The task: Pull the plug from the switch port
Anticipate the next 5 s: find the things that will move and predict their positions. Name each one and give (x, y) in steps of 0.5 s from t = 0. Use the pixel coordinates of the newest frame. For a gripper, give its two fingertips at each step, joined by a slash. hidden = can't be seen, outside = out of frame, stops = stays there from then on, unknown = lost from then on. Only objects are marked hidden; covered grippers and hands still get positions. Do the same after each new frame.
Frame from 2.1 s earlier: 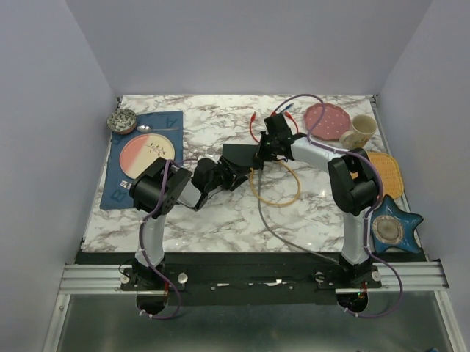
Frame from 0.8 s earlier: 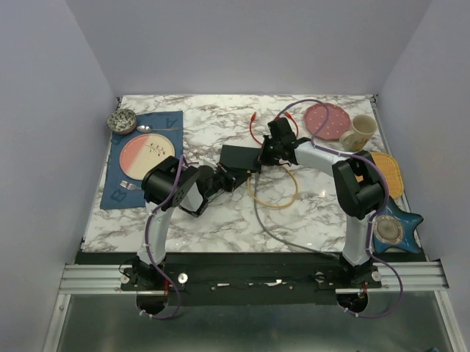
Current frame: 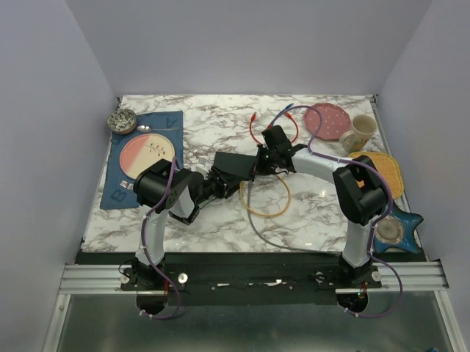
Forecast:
yellow network cable: (267, 194) (266, 194) (266, 193) (266, 192) (265, 192) (265, 193) (264, 193) (264, 193) (264, 194) (268, 190) (275, 176)
grey network cable: (276, 233) (276, 233) (275, 233) (275, 232) (275, 232) (275, 233) (275, 233) (275, 233) (276, 234) (282, 231) (291, 219)
robot's left gripper: (241, 183)/(243, 177) (242, 181)/(242, 181) (241, 180)/(242, 178) (240, 178)/(240, 178) (240, 178)/(240, 178) (239, 180)/(239, 180) (238, 182)/(238, 182) (238, 183)/(238, 183) (237, 185)/(237, 185) (239, 189)/(239, 189) (240, 195)/(241, 194)
robot's right gripper: (251, 174)/(251, 174) (249, 173)/(249, 173) (247, 173)/(247, 173) (247, 172)/(247, 172) (246, 184)/(246, 184) (245, 183)/(245, 183) (244, 179)/(244, 179) (244, 179)/(244, 179) (244, 180)/(244, 180) (246, 180)/(246, 180) (256, 168)/(256, 168)

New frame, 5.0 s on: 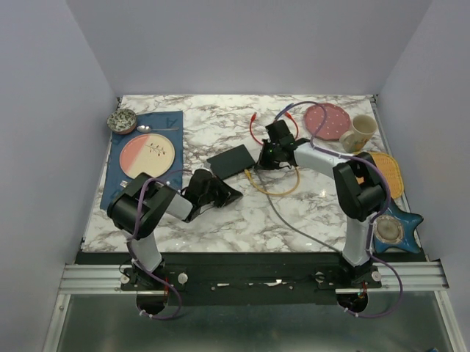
yellow network cable: (275, 176) (275, 176) (272, 179) (264, 185) (259, 188) stops
grey network cable: (291, 219) (291, 219) (288, 222) (279, 227) (272, 230) stops
robot's left gripper: (241, 195)/(241, 194) (238, 163)/(240, 162) (223, 156)/(224, 155) (222, 157)/(223, 156) (227, 162)/(228, 161) (230, 163)/(231, 162) (230, 163)/(231, 162) (230, 163)/(231, 162) (230, 163)/(231, 163) (230, 164)/(231, 164) (237, 175)/(238, 175)
robot's right gripper: (256, 168)/(256, 168) (262, 165)/(262, 165) (264, 177)/(264, 177) (249, 187)/(250, 187) (249, 180)/(256, 184) (242, 177)/(246, 182) (240, 174)/(243, 178) stops

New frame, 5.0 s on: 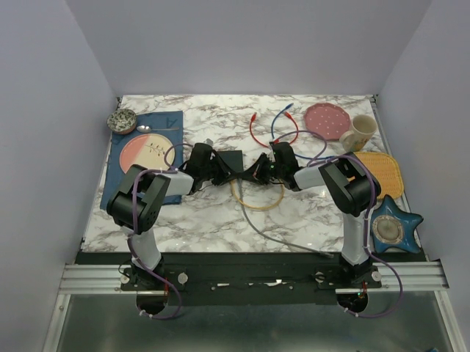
grey network cable: (272, 230) (273, 230) (273, 234) (275, 249) (281, 244) (284, 239) (284, 238) (279, 239) (271, 228) (277, 173) (301, 152)
robot's left gripper: (237, 175)/(238, 175) (239, 176)/(239, 176) (240, 176)/(240, 176) (235, 168)/(235, 167) (232, 154)/(234, 153) (227, 161)/(228, 160) (224, 170)/(225, 169) (222, 180)/(223, 178) (222, 180)/(223, 178) (219, 176)/(220, 174) (217, 177)/(218, 175)
robot's right gripper: (240, 177)/(240, 177) (242, 178)/(242, 178) (244, 178)/(244, 178) (236, 211)/(236, 211) (251, 188)/(251, 188) (256, 176)/(270, 176) (262, 220)/(276, 216) (255, 228)/(255, 228) (244, 223)/(244, 223) (262, 138)/(262, 138) (286, 110)/(297, 111)

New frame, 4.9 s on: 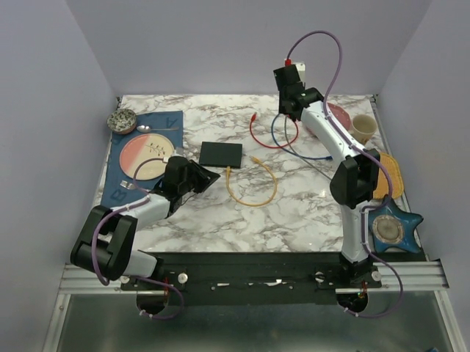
black network switch: (221, 155) (221, 155) (221, 156) (221, 159) (222, 165) stops
robot's left gripper: (217, 177)/(218, 175) (215, 158)/(216, 156) (212, 132)/(214, 130) (213, 138)/(215, 136) (216, 152)/(218, 150) (217, 146)/(218, 144) (221, 165)/(223, 163) stops
robot's right gripper: (286, 108)/(294, 109) (259, 141)/(266, 142) (250, 185)/(250, 185) (245, 187)/(245, 187) (247, 190)/(248, 190) (242, 182)/(253, 184) (236, 182)/(242, 183) (238, 179)/(243, 182) (233, 178)/(238, 181) stops

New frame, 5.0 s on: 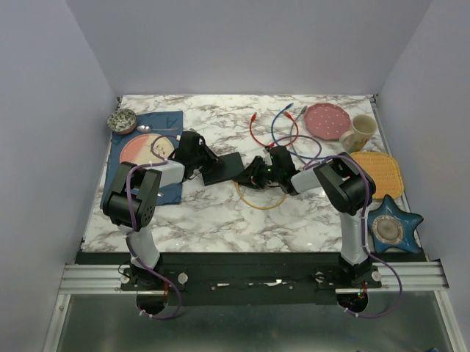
yellow network cable: (261, 188) (261, 188) (261, 188) (261, 188) (262, 190) (266, 196) (270, 164) (285, 142) (286, 146) (285, 149) (285, 150)
robot's left gripper: (222, 164)/(223, 163) (222, 164)/(223, 163) (222, 164)/(223, 163) (226, 172)/(227, 170) (228, 184)/(229, 182) (227, 179)/(229, 177) (219, 172)/(221, 170) (214, 186)/(216, 184) (211, 186)/(213, 184) (196, 162)/(198, 159) (201, 160)/(202, 158)
robot's right gripper: (234, 180)/(236, 182) (235, 178)/(237, 180) (235, 179)/(236, 180) (235, 180)/(236, 181) (235, 180)/(236, 181) (236, 193)/(236, 193) (247, 139)/(247, 139) (268, 98)/(270, 98) (265, 128)/(274, 131) (256, 162)/(257, 163) (246, 163)/(246, 163)

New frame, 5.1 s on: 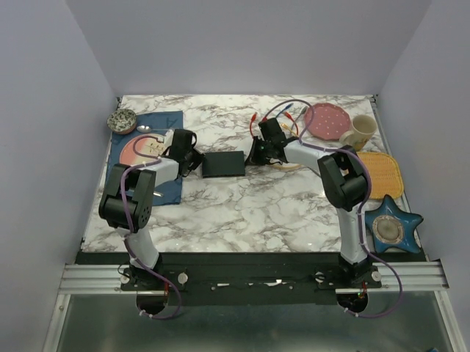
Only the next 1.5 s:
black network switch: (223, 164) (230, 183) (236, 203) (237, 207)
robot's left gripper: (203, 160)/(205, 158) (214, 176)/(216, 174) (216, 199)/(218, 197) (189, 183)/(208, 173)
robot's right gripper: (245, 164)/(245, 164) (255, 183)/(255, 183) (261, 203)/(261, 203) (273, 168)/(294, 169)

